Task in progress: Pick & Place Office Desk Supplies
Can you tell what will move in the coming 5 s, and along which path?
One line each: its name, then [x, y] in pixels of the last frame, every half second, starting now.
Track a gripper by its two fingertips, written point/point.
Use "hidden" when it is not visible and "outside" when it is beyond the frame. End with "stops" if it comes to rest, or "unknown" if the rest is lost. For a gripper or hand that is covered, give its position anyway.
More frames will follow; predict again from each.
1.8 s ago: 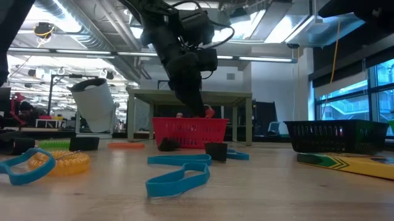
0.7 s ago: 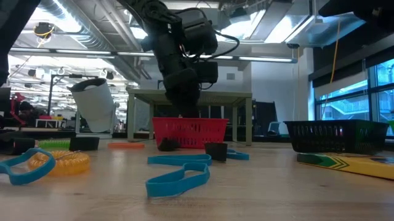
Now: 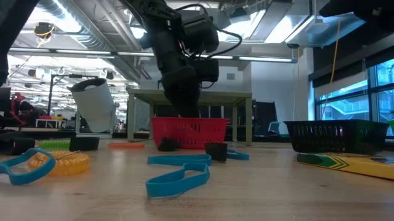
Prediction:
black hair tie: [20, 146] [20, 146] [20, 146] [20, 146] [20, 146] [20, 146] [20, 146] [15, 146] [46, 120] [104, 82] hidden
robot's left gripper: [198, 129]/[198, 129] [197, 121]/[197, 120] [197, 85]/[195, 82] [174, 17]/[170, 8] [71, 51]/[58, 40] [40, 80]/[13, 73] [31, 137]/outside [27, 150]/outside [26, 145]/[26, 145] [158, 30]/[158, 30] outside
robot's right gripper: outside/[322, 15] outside/[322, 14] outside/[322, 14] outside/[325, 13] outside/[323, 12] outside/[320, 10] outside/[317, 15] outside/[311, 16] outside/[309, 15] outside outside

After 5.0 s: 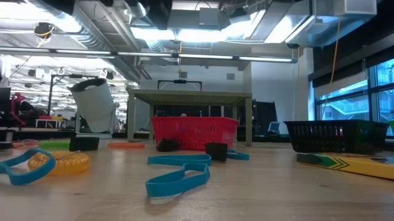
robot's left gripper: outside outside outside outside outside outside outside outside outside [155, 1]/outside [149, 1]/outside

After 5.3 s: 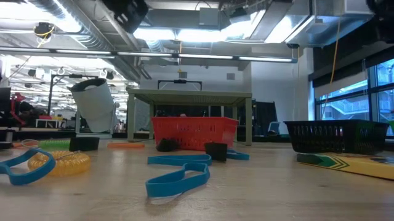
blue rubber band: [180, 160] [180, 160] [180, 160] [180, 160] [181, 160] [179, 160] [170, 116] [193, 41] [208, 10] hidden hidden
robot's left gripper: outside [159, 36]/[148, 28] [169, 131]/[159, 131] [161, 147]/[146, 149] [167, 158]/[152, 163] [145, 179]/[145, 180] [147, 105]/[147, 105] outside outside outside outside
robot's right gripper: outside outside [376, 62]/[379, 76] [365, 50]/[367, 67] [359, 26]/[358, 49] outside/[340, 20] outside/[330, 10] outside outside outside outside

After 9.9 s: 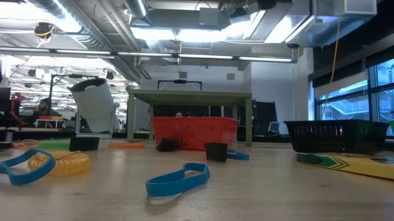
blue rubber band: [25, 167] [25, 167] [25, 167] [25, 167] [25, 167] [25, 167] [25, 167] [25, 167] [23, 166] [20, 165] [13, 167]
orange spiral hair tie: [59, 163] [59, 163] [59, 163] [59, 163] [59, 163] [59, 163] [59, 163] [59, 163] [57, 163] [51, 163] [39, 163]
robot's left gripper: outside [134, 42]/[125, 34] [113, 81]/[102, 74] [72, 70]/[52, 61] [61, 69]/[39, 60] [57, 68]/[34, 58] [45, 63]/[20, 52] [21, 99]/outside [48, 163]/outside [36, 172]/outside [21, 165]/[15, 166]
robot's right gripper: outside [342, 29]/[342, 29] outside outside outside outside outside outside outside outside outside

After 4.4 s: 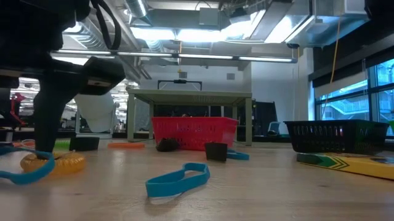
blue rubber band: [21, 165] [14, 167] [8, 168] hidden hidden [2, 145] [36, 153] [41, 159] [42, 160] [38, 149] [31, 128]
orange spiral hair tie: [53, 163] [42, 163] [30, 163] [20, 164] [10, 164] [20, 145] [49, 157] [66, 161] [60, 161] stops
robot's left gripper: [43, 170]/outside [16, 168]/[12, 169] outside outside outside outside [24, 148]/[22, 148] [52, 150]/[16, 149] [51, 151]/[18, 151] [38, 150]/[25, 149] [33, 136]/[32, 136]
robot's right gripper: outside outside outside outside outside outside outside [391, 52]/[392, 70] [389, 47]/[389, 67] [389, 44]/[389, 65] [384, 41]/[384, 63]

